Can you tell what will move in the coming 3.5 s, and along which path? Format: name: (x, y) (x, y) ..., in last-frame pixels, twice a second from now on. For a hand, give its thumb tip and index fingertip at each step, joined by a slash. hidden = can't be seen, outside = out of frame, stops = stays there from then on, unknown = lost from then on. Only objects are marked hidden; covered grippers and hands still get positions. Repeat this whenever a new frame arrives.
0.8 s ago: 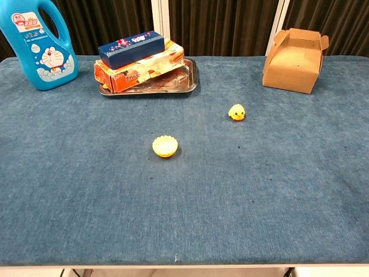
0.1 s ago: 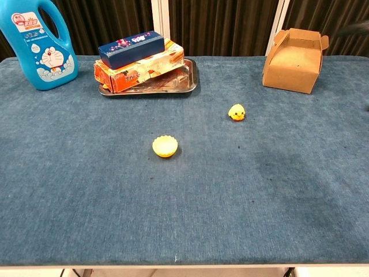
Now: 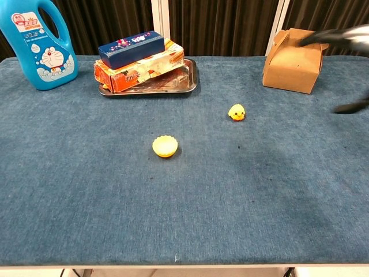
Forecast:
small yellow toy chick: (237, 113) (237, 113) (237, 113) (218, 100) (185, 123) (165, 139) (165, 144) (165, 144)
robot hand: (333, 111)/(299, 44) (241, 122)/(214, 84) (241, 121)/(233, 108) (223, 110)/(214, 95) (190, 132)/(180, 118) (170, 143)/(149, 122) (216, 110)/(183, 66) (287, 65)/(258, 6)

